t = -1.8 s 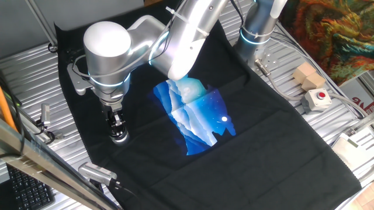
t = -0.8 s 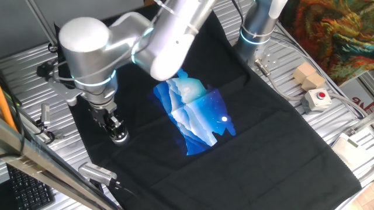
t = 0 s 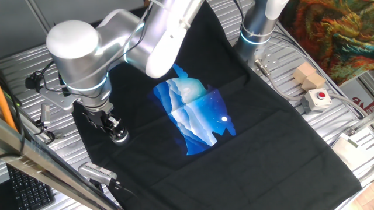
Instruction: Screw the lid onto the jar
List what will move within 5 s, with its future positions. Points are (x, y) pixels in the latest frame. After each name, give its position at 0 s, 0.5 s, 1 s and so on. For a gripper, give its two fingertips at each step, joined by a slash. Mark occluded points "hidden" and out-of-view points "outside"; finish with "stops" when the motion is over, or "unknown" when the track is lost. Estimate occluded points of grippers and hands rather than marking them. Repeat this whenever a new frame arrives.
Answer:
gripper: (114, 135)/(100, 127) (116, 134)/(102, 126) (119, 134)/(105, 126) (122, 130)/(108, 123) (121, 130)/(108, 123) (122, 130)/(108, 122) (121, 130)/(110, 123) (120, 129)/(111, 124) stops

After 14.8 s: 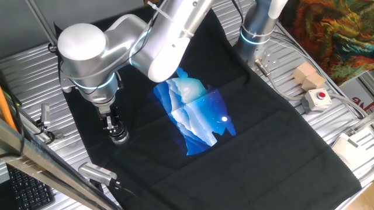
gripper: (113, 128)/(113, 123) (113, 129)/(113, 123) (114, 128)/(112, 123) (115, 131)/(111, 119) (116, 135)/(109, 113) (116, 135)/(108, 112) (116, 134)/(107, 111) (114, 136)/(105, 113) (116, 134)/(105, 113) (115, 133)/(106, 115) (119, 135)/(104, 118)

